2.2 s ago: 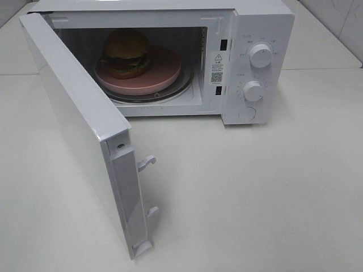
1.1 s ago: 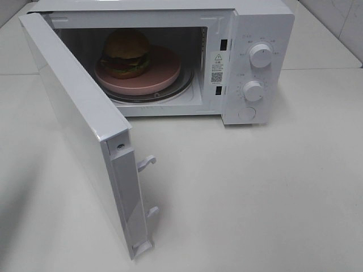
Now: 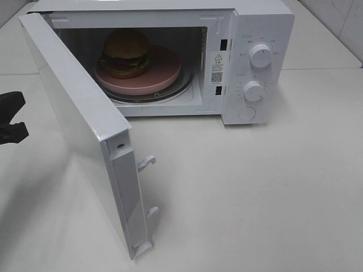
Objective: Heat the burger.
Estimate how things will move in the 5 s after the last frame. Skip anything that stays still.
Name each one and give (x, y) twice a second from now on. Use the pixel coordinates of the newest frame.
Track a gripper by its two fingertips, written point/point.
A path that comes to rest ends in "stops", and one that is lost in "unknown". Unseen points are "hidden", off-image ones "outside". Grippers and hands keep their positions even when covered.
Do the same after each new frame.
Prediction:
white microwave door: (85, 126) (92, 124) (107, 110) (127, 88) (135, 78) (135, 75) (134, 73) stops
left gripper: (21, 94)/(24, 101) (44, 91)/(46, 99) (60, 82)/(61, 90) (71, 70)/(73, 78) (89, 64)/(91, 72) (113, 64)/(114, 72) (136, 64)/(138, 72) (171, 57)/(173, 64) (197, 49)/(199, 55) (201, 40)/(203, 47) (180, 75)/(185, 80)

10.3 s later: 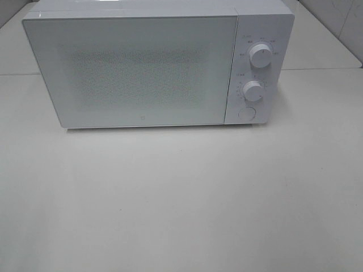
right gripper: outside outside (336, 55)/(341, 48) (313, 81)/(319, 76) (275, 106)/(288, 107) (253, 99)/(278, 102) (244, 86)/(274, 90) (241, 86)/(271, 89) (237, 90)/(267, 93) (235, 91)/(266, 94) (235, 93)/(265, 95)

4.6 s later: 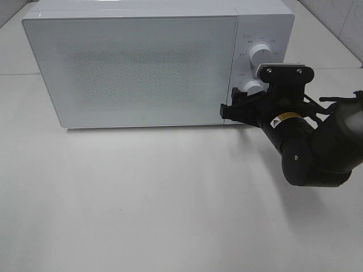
right gripper: (235, 91)/(265, 94) (235, 94)/(265, 96) (238, 90)/(265, 92) (241, 90)/(264, 91) (244, 90)/(263, 90) (246, 97)/(258, 84) (248, 101)/(255, 81) (245, 107)/(255, 80) (245, 108)/(257, 74) (259, 93)/(271, 63) (281, 70)/(291, 51)

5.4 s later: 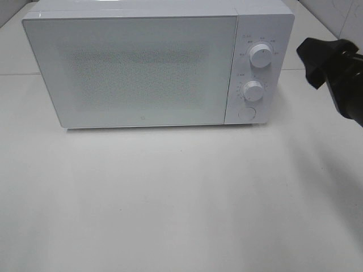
right gripper: (298, 52)/(306, 42) (303, 97)/(309, 90) (306, 134)/(311, 128) outside outside outside outside outside outside outside outside

